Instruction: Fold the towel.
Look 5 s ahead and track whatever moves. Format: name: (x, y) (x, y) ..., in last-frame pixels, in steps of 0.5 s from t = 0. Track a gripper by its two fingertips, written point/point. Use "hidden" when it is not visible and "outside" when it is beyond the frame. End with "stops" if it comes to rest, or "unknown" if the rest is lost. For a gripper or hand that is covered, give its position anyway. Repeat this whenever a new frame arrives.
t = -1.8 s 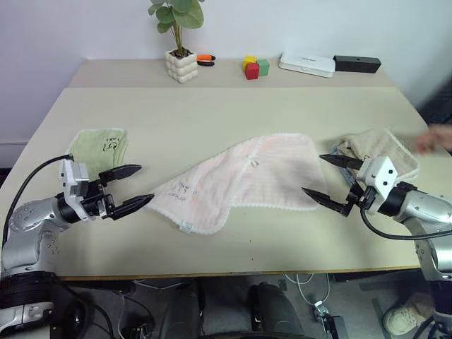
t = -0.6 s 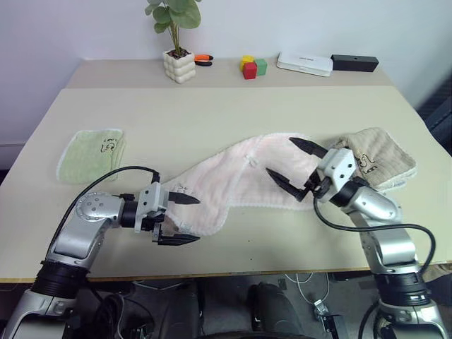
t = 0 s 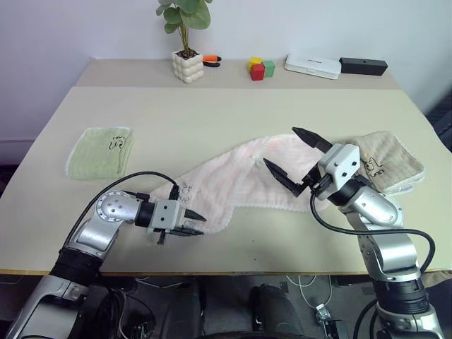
pink towel: (247, 180) (251, 177) (245, 177) (240, 178) (240, 177) (230, 168) (222, 160) (214, 151) (220, 154) (225, 157) (223, 158)
left gripper: (207, 220)/(204, 233) (195, 189)/(195, 194) (180, 175)/(181, 180) (168, 165)/(170, 169) (169, 167)/(172, 171) (146, 131)/(148, 133) (142, 137)/(144, 140) (137, 144)/(139, 146) (139, 149)/(141, 153) (141, 151)/(143, 155) (139, 157)/(145, 168)
right gripper: (292, 128)/(263, 158) (291, 129)/(263, 157) (296, 128)/(278, 147) (299, 127)/(290, 140) (292, 138)/(289, 143) (298, 118)/(297, 121) (296, 131)/(292, 135) (295, 144)/(288, 148) (295, 156)/(286, 173) (298, 162)/(286, 192) (296, 172)/(286, 189)

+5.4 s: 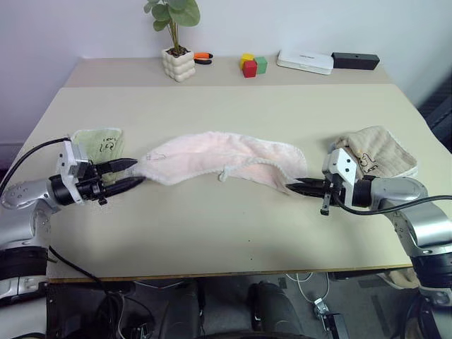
pink towel: (221, 159) (217, 160) (217, 160) (217, 160) (218, 160) (220, 166) (223, 171) (221, 125) (214, 103) (217, 171) (222, 190)
left gripper: (138, 161)/(146, 178) (141, 174)/(146, 199) (149, 184)/(141, 210) (141, 183)/(131, 204) (150, 179)/(141, 196) (143, 171)/(138, 181) (136, 162)/(136, 166) (125, 96)/(127, 98) (112, 72)/(114, 75) (126, 157)/(128, 160) (120, 185)/(122, 187)
right gripper: (294, 179)/(285, 186) (292, 178)/(284, 184) (291, 179)/(283, 185) (290, 179)/(282, 186) (290, 178)/(282, 184) (304, 178)/(298, 184) (318, 178)/(313, 184) (321, 97)/(317, 102) (322, 82)/(319, 88) (312, 182)/(307, 187) (324, 203)/(319, 209)

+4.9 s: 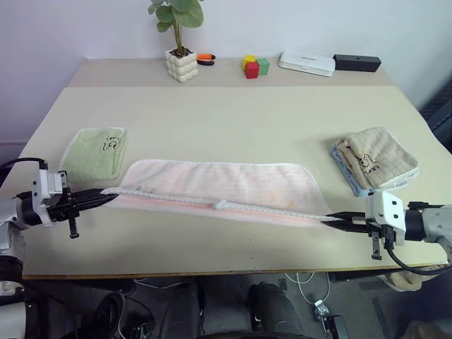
pink towel: (220, 192) (226, 182) stops
left gripper: (117, 193)/(119, 195) (130, 160)/(132, 162) (137, 158)/(141, 163) (132, 148)/(152, 169) (165, 148)/(175, 159) (186, 149)/(188, 151) (164, 149)/(169, 153) (166, 144)/(184, 161) (168, 147)/(175, 174) (167, 152)/(174, 181) (165, 156)/(173, 185)
right gripper: (326, 215)/(321, 221) (319, 166)/(314, 171) (312, 159)/(308, 168) (311, 150)/(299, 180) (292, 152)/(285, 166) (282, 154)/(279, 157) (308, 159)/(301, 161) (323, 167)/(304, 164) (320, 199)/(316, 195) (312, 193)/(309, 190) (311, 187)/(308, 184)

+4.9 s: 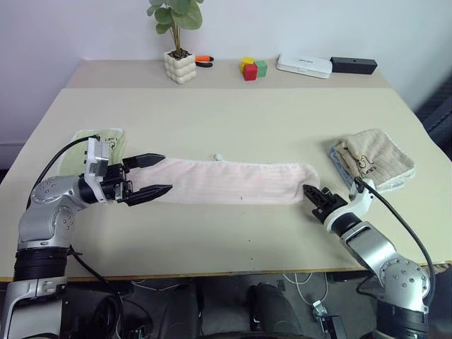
pink towel: (219, 182) (236, 181) (222, 180) (212, 180) (204, 181) stops
left gripper: (166, 157)/(173, 186) (162, 153)/(172, 182) (162, 152)/(172, 180) (164, 154)/(174, 183) (165, 156)/(176, 185) (205, 140)/(216, 156) (223, 139)/(227, 144) (210, 150)/(211, 154) (184, 169)/(184, 173) (158, 187)/(157, 193) (140, 193)/(138, 201)
right gripper: (306, 188)/(303, 185) (318, 182)/(315, 180) (270, 177)/(267, 177) (240, 184)/(236, 186) (216, 187)/(208, 193) (246, 137)/(230, 150) (248, 141)/(243, 146) (246, 148)/(240, 156) (246, 145)/(236, 162) (247, 142)/(232, 168) (248, 145)/(235, 175)

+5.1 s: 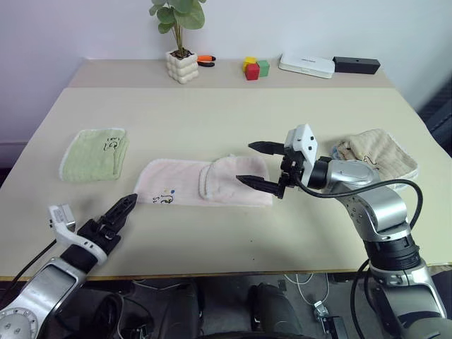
pink towel: (205, 182) (205, 182) (206, 182) (238, 176) (248, 181) (249, 180) (249, 182) (248, 182) (247, 182) stops
left gripper: (137, 194)/(134, 202) (146, 185)/(144, 193) (154, 179)/(153, 184) (242, 161)/(244, 163) (273, 187)/(275, 189) (267, 161)/(280, 177) (246, 137)/(252, 143) (236, 137)/(238, 138) (232, 147)/(234, 149) (223, 154)/(228, 156) (201, 154)/(216, 154)
right gripper: (248, 145)/(236, 177) (257, 151)/(247, 183) (268, 153)/(258, 185) (295, 148)/(283, 182) (303, 150)/(288, 184) (304, 132)/(286, 164) (275, 127)/(264, 140) (258, 135)/(255, 138) (273, 153)/(270, 156) (285, 161)/(280, 165) (285, 135)/(269, 145)

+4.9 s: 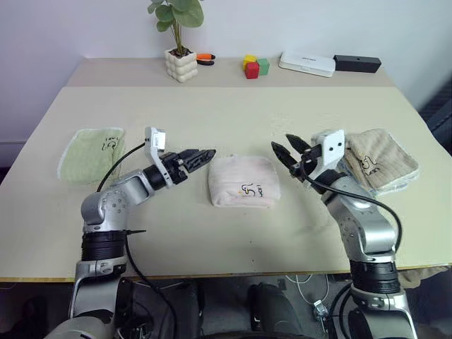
pink towel: (244, 182) (244, 182) (247, 181) (255, 180) (262, 179) (216, 144) (160, 103) (109, 85) (97, 110) (86, 134) (82, 145)
left gripper: (200, 150)/(216, 150) (208, 169)/(216, 170) (217, 177)/(221, 177) (229, 179)/(233, 178) (242, 181)/(244, 180) (202, 146)/(205, 145) (151, 103)/(155, 102) (103, 86)/(106, 85) (93, 116)/(95, 114) (82, 145)/(85, 143) (89, 157)/(91, 153)
right gripper: (285, 134)/(271, 142) (282, 138)/(263, 158) (284, 141)/(262, 166) (290, 147)/(271, 176) (297, 153)/(279, 186) (289, 155)/(275, 189) (276, 150)/(265, 183) (269, 145)/(259, 177) stops

